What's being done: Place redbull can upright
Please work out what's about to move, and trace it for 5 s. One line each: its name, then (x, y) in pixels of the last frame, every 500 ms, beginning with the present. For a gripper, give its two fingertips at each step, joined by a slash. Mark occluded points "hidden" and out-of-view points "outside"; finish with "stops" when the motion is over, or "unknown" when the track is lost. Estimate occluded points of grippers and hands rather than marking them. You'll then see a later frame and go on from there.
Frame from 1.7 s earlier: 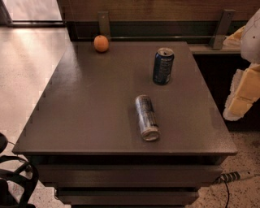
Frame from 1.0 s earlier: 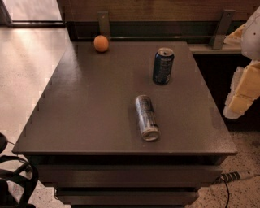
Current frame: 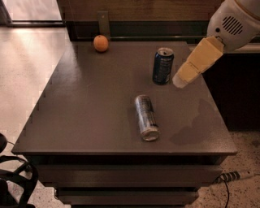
robot gripper with yellow fingers: (178, 83)/(215, 47) (160, 83)/(212, 57) (153, 83)/(208, 61) (142, 91)/(202, 69) (134, 99)/(196, 78) (128, 106)/(190, 87) (122, 113)/(184, 96) (117, 117)/(179, 104) (115, 119)/(176, 108) (118, 119)/(171, 112) (129, 121)/(161, 115)

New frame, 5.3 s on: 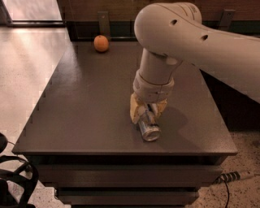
silver and blue Red Bull can: (147, 118) (148, 116) (152, 109) (163, 96) (171, 80) (177, 66) (180, 58) (178, 62) (173, 65) (164, 69) (149, 76)
robot gripper with yellow fingers: (136, 121)/(155, 117) (138, 119)/(156, 114) (142, 113)/(160, 106) (153, 100)/(167, 91) (160, 82)/(171, 74) (165, 67)/(174, 61) (168, 59)/(175, 54) (166, 64)/(174, 56) (162, 70)/(170, 59) (154, 77)/(163, 63) (140, 84)/(150, 71)

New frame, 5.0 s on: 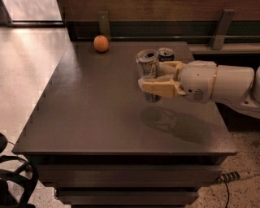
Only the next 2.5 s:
silver and blue Red Bull can: (149, 76) (146, 84) (145, 90) (144, 95) (145, 98) (145, 98)
robot gripper with yellow fingers: (140, 84)/(150, 71) (137, 91)/(147, 79) (136, 97)/(146, 84) (135, 101)/(146, 89) (136, 104)/(147, 92) (136, 104)/(147, 92)

